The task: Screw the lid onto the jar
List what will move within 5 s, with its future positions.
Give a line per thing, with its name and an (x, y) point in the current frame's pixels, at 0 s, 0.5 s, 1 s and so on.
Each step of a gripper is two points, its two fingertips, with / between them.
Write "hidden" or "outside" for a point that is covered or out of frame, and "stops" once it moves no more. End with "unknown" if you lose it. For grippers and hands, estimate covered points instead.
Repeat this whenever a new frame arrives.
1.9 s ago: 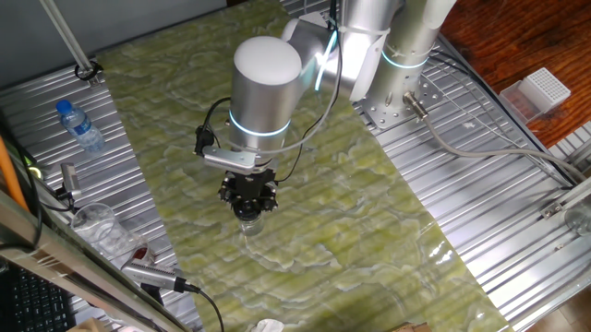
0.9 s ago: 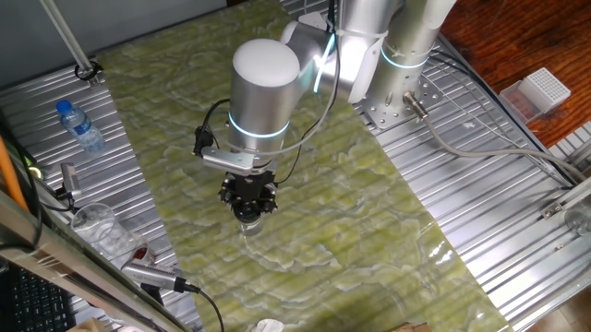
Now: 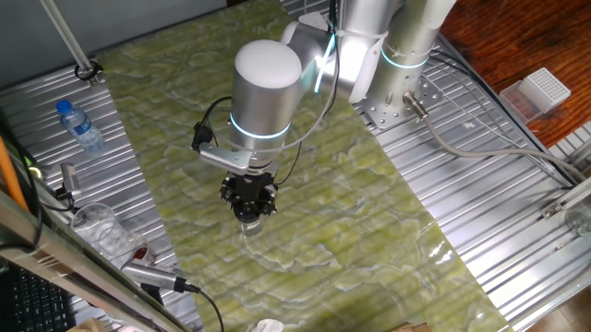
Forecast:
gripper: (259, 216)/(234, 206) (258, 217)/(235, 205) (257, 218)/(236, 204) (255, 219)/(236, 203) (254, 220)/(237, 202) (257, 222)/(235, 199) (261, 222)/(231, 194) (264, 219)/(229, 196) (264, 217)/(226, 199) stops

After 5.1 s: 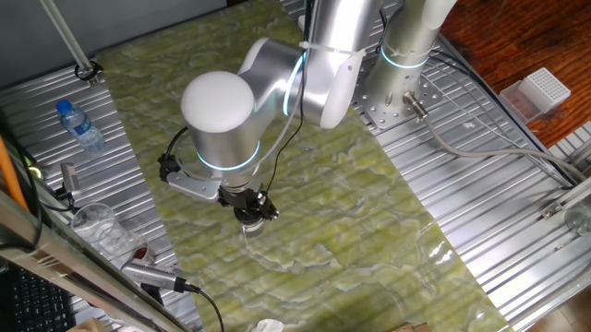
gripper: (264, 217)/(225, 203) (265, 217)/(226, 203) (262, 216)/(229, 204) (258, 216)/(233, 207) (257, 217)/(234, 206) (256, 218)/(235, 205) (255, 220)/(236, 203) (253, 221)/(238, 202) (250, 223)/(240, 201) stops

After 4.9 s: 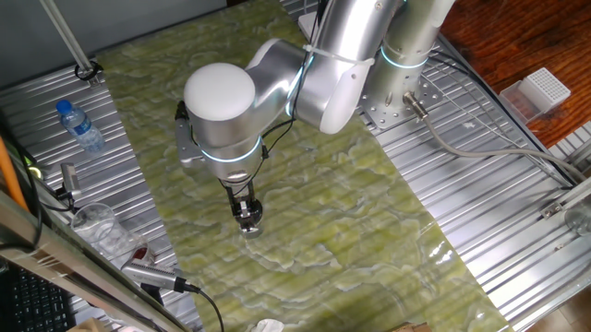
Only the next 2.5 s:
gripper: (247, 223)/(242, 200) (248, 223)/(241, 199) (251, 226)/(237, 190) (255, 220)/(233, 187) (258, 217)/(229, 188) (258, 215)/(225, 189)

